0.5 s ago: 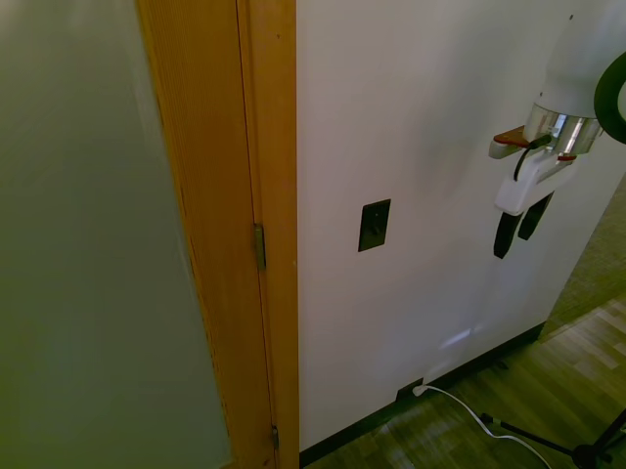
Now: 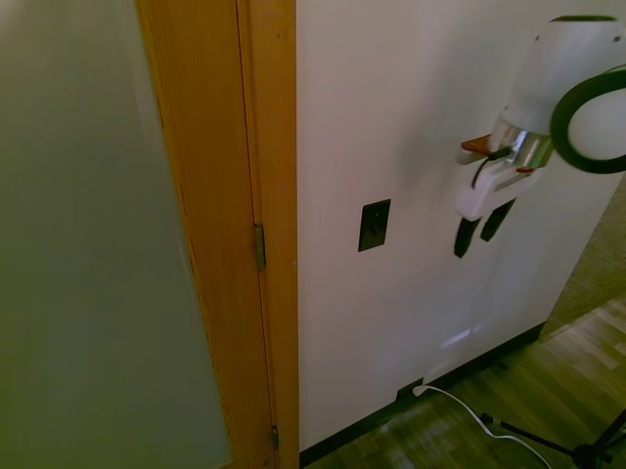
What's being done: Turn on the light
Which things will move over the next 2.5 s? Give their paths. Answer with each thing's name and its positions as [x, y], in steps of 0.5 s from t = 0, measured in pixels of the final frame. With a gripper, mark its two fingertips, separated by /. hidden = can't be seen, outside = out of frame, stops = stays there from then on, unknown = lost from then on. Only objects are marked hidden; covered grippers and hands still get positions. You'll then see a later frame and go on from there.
robot gripper: [458, 256]/[484, 240] [373, 251]/[404, 240] [366, 245]/[397, 236] [369, 241]/[391, 235] [372, 237]/[385, 234] [375, 234]/[380, 233]

